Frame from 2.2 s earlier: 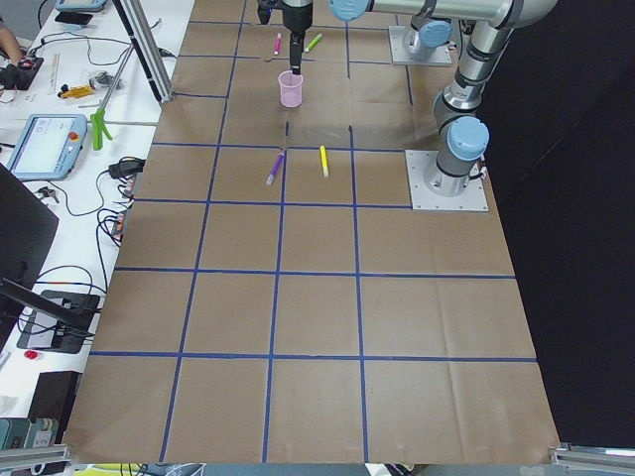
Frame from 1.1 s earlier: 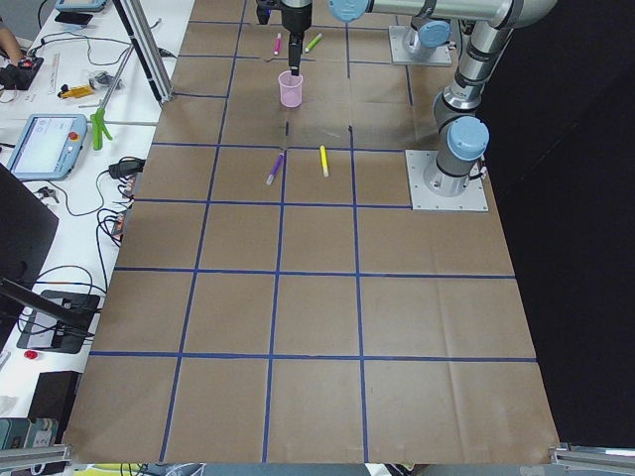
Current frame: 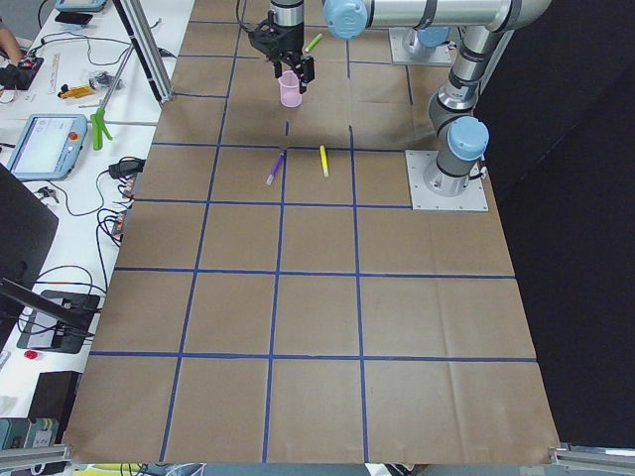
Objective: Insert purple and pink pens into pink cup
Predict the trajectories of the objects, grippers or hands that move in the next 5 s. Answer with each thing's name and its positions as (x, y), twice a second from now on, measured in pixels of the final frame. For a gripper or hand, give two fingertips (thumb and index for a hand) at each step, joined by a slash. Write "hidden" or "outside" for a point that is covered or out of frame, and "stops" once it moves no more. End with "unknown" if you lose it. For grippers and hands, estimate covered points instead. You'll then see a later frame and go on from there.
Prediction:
robot's left gripper: (302, 93)/(280, 79) (298, 93)/(267, 87) (282, 106)/(251, 107) (272, 117)/(244, 120) (277, 133)/(251, 134) (282, 146)/(256, 145) (290, 161)/(265, 158) (287, 167)/(263, 161) stops
robot's right gripper: (295, 6)/outside (295, 26)/(275, 21) (292, 38)/(272, 34) (288, 46)/(269, 42) (288, 50)/(269, 47) (289, 51)/(269, 48) (289, 52)/(270, 49) (289, 52)/(271, 50) (286, 53)/(272, 51) stops

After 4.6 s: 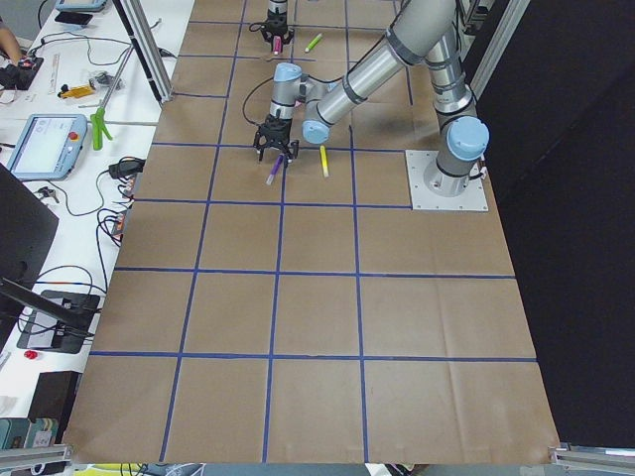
purple pen: (275, 168) (274, 168) (273, 168) (273, 167) (273, 167) (275, 165) (280, 156) (287, 136) (293, 117) (290, 111) (285, 106)
pink pen: (278, 43) (276, 42) (275, 41) (273, 38) (270, 29) (267, 29) (265, 33) hidden hidden hidden hidden
human hand: (23, 60)/(19, 65) (23, 60)/(19, 65) (23, 60)/(19, 65) (21, 60)/(17, 65) (12, 59)/(8, 65) (7, 59)/(4, 64) stops
robot's left gripper: (285, 168)/(262, 161) (285, 171)/(263, 165) (280, 170)/(268, 166) (277, 167)/(273, 165) (278, 165)/(274, 164) (277, 163)/(272, 161) (287, 155)/(282, 153) (299, 126)/(294, 125) (299, 106)/(294, 105) (295, 101)/(290, 100) (290, 98)/(285, 97)
robot's right gripper: (283, 53)/(274, 52) (281, 53)/(276, 52) (281, 53)/(277, 52) (276, 46)/(272, 46) (271, 36)/(267, 35) (265, 28)/(261, 26) (265, 36)/(261, 33) (278, 53)/(274, 50) (284, 64)/(280, 61) (289, 72)/(285, 70) (291, 74)/(287, 72)

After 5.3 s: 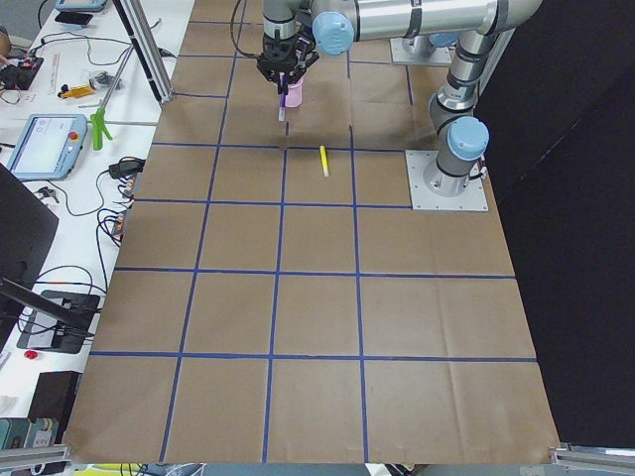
purple pen: (283, 103) (283, 97) (283, 91) (282, 80) (281, 67) (280, 55) (285, 58) (289, 62) (290, 69) (290, 76) (290, 83)
human hand: (7, 59)/(3, 64) (8, 59)/(4, 64) (9, 59)/(5, 64) (13, 61)/(8, 69) (19, 65)/(13, 74) (25, 68)/(18, 80) (25, 68)/(18, 80) (25, 68)/(18, 80) outside outside outside
robot's left gripper: (286, 93)/(280, 92) (286, 84)/(281, 84) (287, 81)/(282, 80) (287, 79)/(282, 78) (289, 68)/(284, 68) (285, 48)/(280, 47) (289, 29)/(284, 28) (295, 42)/(291, 42) (296, 53)/(291, 53) (294, 64)/(290, 64) (295, 73)/(289, 73)
robot's right gripper: (293, 76)/(285, 71) (293, 74)/(275, 64) (283, 40)/(266, 29) outside outside outside outside stops

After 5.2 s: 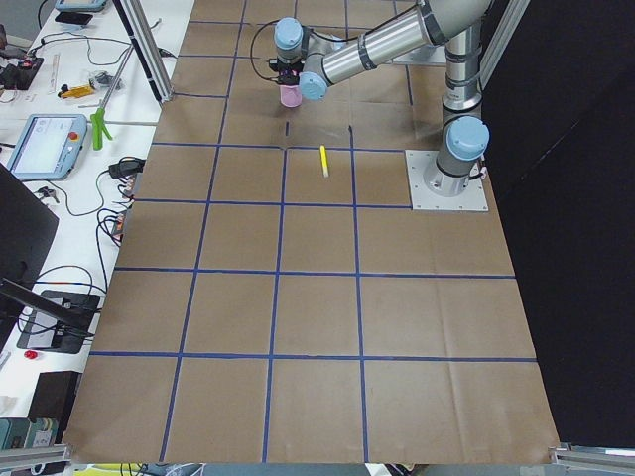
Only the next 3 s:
robot's left gripper: (297, 74)/(285, 74) (295, 74)/(271, 68) (290, 85)/(268, 69) (294, 90)/(284, 72) (306, 94)/(304, 75) (312, 90)/(311, 70) (306, 77)/(306, 57)

